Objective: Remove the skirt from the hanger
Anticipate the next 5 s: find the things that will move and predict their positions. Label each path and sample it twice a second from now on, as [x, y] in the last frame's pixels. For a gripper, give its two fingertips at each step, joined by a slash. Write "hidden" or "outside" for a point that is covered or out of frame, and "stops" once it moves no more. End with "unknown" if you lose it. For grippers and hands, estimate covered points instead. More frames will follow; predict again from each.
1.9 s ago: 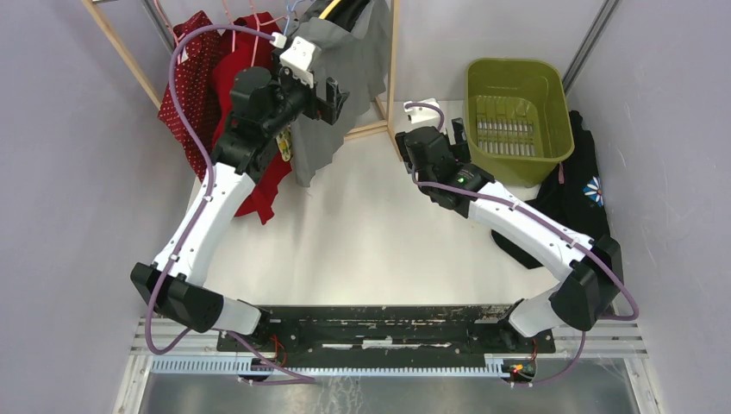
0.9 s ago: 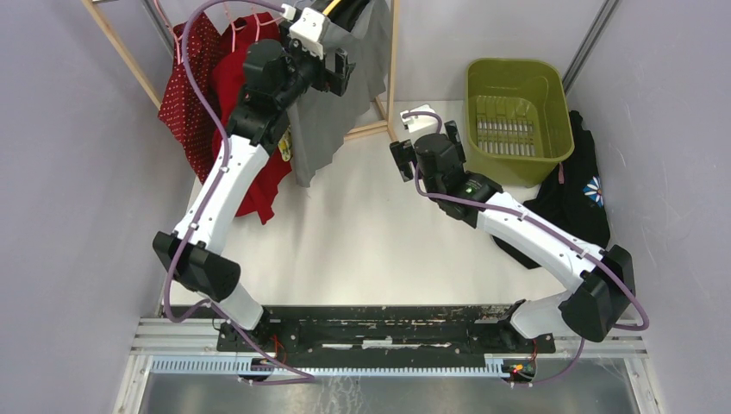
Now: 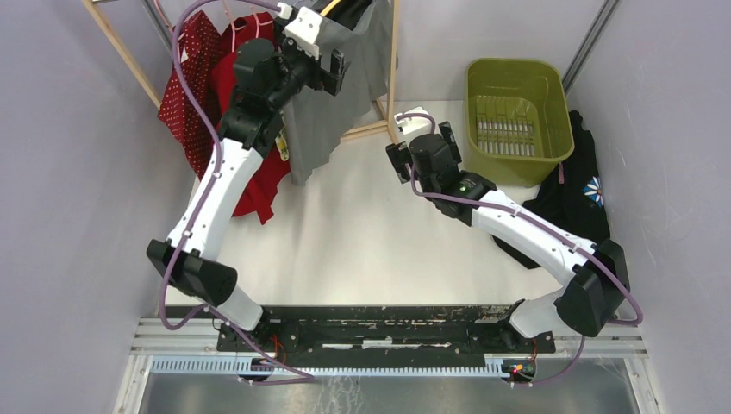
grey skirt: [332, 80] [334, 81] [335, 80] [336, 79] [339, 79] [346, 77] [349, 76] [352, 74] stops
yellow floral garment: [283, 114] [283, 114] [283, 114] [283, 114] [285, 114] [290, 114] [292, 114] [294, 114] [296, 114] stops
robot's left gripper: [316, 40]/[350, 60] [315, 21]/[350, 43] [317, 17]/[350, 38] outside/[349, 23] [322, 6]/[353, 28] [338, 15]/[364, 36] [333, 14]/[351, 24] [326, 12]/[337, 17] [328, 10]/[336, 13] [315, 12]/[323, 13] [311, 2]/[319, 3]

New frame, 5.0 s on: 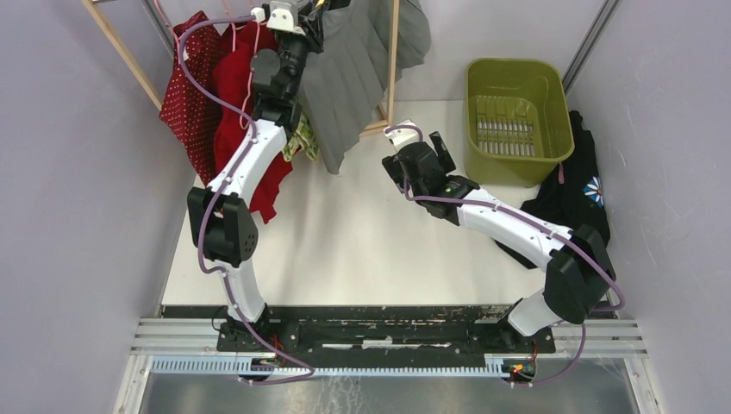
grey skirt: [354, 71] [332, 84] [326, 88] [343, 79] [334, 83] [331, 82] [342, 76] [346, 75] stops
yellow floral garment: [300, 116] [288, 117] [282, 117] [289, 114] [285, 114] [284, 114] [285, 113] [287, 114] [287, 116] [290, 115] [297, 114]
robot's left gripper: [310, 3]/[319, 4] [300, 9]/[307, 10] [304, 9]/[309, 10] [315, 18]/[336, 26] outside outside/[339, 7] [318, 6]/[340, 18] [323, 16]/[338, 24] [310, 13]/[327, 18] outside outside

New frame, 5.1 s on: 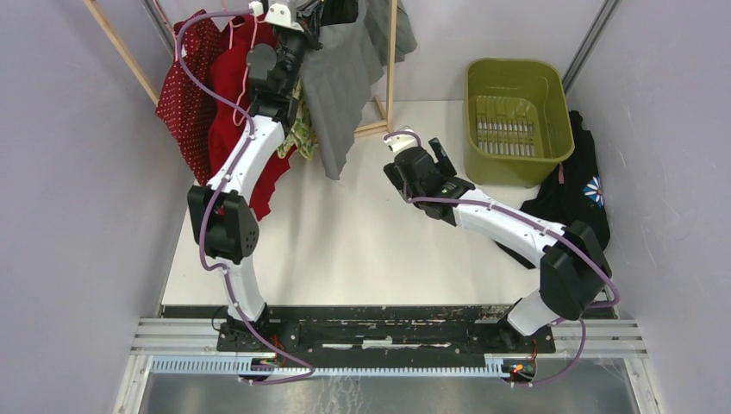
grey skirt: [348, 72] [338, 82] [330, 83] [326, 82] [329, 77] [335, 80] [332, 84] [326, 88] [329, 87] stops
yellow floral garment: [298, 114] [286, 114] [281, 114] [275, 113] [270, 112] [281, 113] [285, 114] stops
robot's left gripper: outside outside outside outside/[310, 0] [286, 11]/[303, 18] [299, 29]/[314, 39] [290, 26]/[308, 37] [272, 5]/[294, 17] [308, 18]/[326, 29] [314, 26]/[334, 33] [307, 26]/[328, 31]

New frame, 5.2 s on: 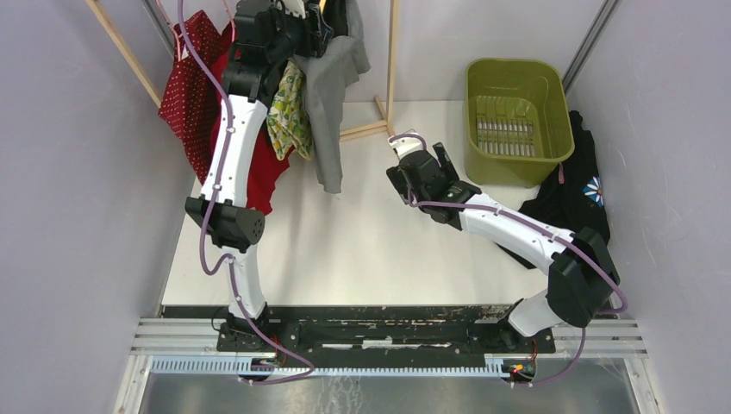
grey skirt: [331, 85] [326, 86] [323, 87] [324, 83] [324, 79] [321, 87] [319, 91] [318, 92] [318, 91] [318, 91] [325, 87]
yellow floral garment: [290, 111] [285, 112] [281, 113] [283, 112] [283, 111] [280, 113] [277, 115] [275, 117] [275, 117] [275, 117] [281, 114]
robot's left gripper: [310, 27]/[330, 32] [309, 26]/[311, 27] [309, 26]/[311, 26] [310, 19]/[313, 19] outside outside outside/[325, 9] [272, 25]/[310, 40] [251, 45]/[292, 59] [234, 52]/[275, 54] [247, 32]/[284, 32]
robot's right gripper: [410, 183]/[439, 168] [410, 184]/[439, 169] [410, 186]/[439, 171] [410, 186]/[439, 171] [410, 190]/[438, 174] [410, 189]/[438, 173] [411, 192]/[439, 176] [423, 180]/[455, 166] [427, 170]/[461, 155] [427, 173]/[462, 161] [437, 178]/[472, 166]

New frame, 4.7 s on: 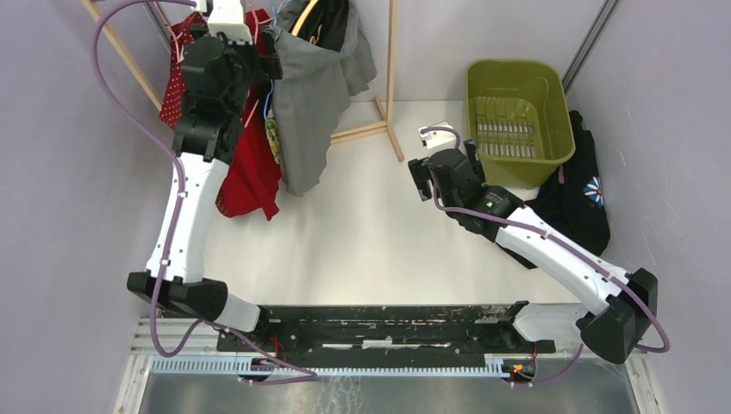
yellow floral garment: [275, 117] [284, 112] [296, 111] [288, 112] [285, 113] stops
robot's left gripper: [233, 44]/[273, 44] [259, 29]/[294, 30] [277, 25]/[311, 33] [276, 29]/[310, 38] [279, 40]/[310, 44] [252, 34]/[289, 41] [217, 41]/[256, 40] [197, 41]/[229, 35] [219, 39]/[244, 35] [233, 38]/[233, 38] [233, 37]/[233, 37]
robot's right gripper: [427, 177]/[461, 164] [442, 178]/[477, 168] [438, 168]/[472, 157] [436, 175]/[469, 162] [433, 170]/[467, 158] [431, 172]/[464, 159] [426, 164]/[458, 151] [424, 167]/[456, 154] [426, 168]/[458, 155] stops

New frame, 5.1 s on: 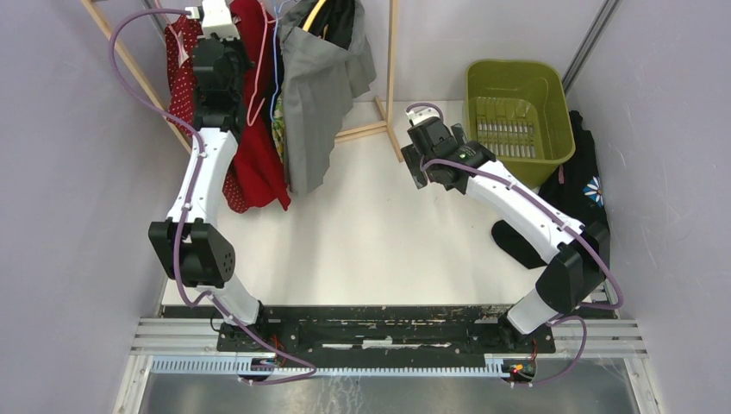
plain red skirt: [251, 108] [250, 100] [248, 96] [243, 87] [242, 91] [242, 91] [244, 95] [243, 132] [243, 170] [239, 178] [231, 172]
pink wire hanger: [226, 17] [224, 13] [221, 16] [224, 12] [219, 20] [217, 21] [220, 27] [218, 62] [218, 88] [212, 92] [202, 85]
red polka-dot garment: [202, 110] [203, 110] [206, 114] [209, 114] [207, 115] [206, 127] [206, 116] [189, 110] [188, 102] stops
yellow floral garment: [281, 117] [278, 118] [280, 119] [281, 119] [278, 123] [279, 125] [282, 126] [284, 128] [289, 125] [294, 123] [298, 123]
robot's left gripper: [233, 36]/[233, 36] [230, 25]/[230, 25] [227, 32]/[227, 32] [231, 14]/[231, 14] [230, 32]/[230, 32] [229, 30]/[229, 30] [233, 39]/[233, 39] [224, 77]/[224, 77] [222, 112]/[222, 112] [221, 114]/[221, 114] [194, 112]/[194, 112]
robot's right gripper: [427, 174]/[458, 161] [426, 176]/[458, 162] [426, 181]/[456, 167] [423, 185]/[453, 171] [424, 186]/[453, 172] [421, 188]/[450, 174] [420, 188]/[450, 174] [418, 189]/[448, 175] stops

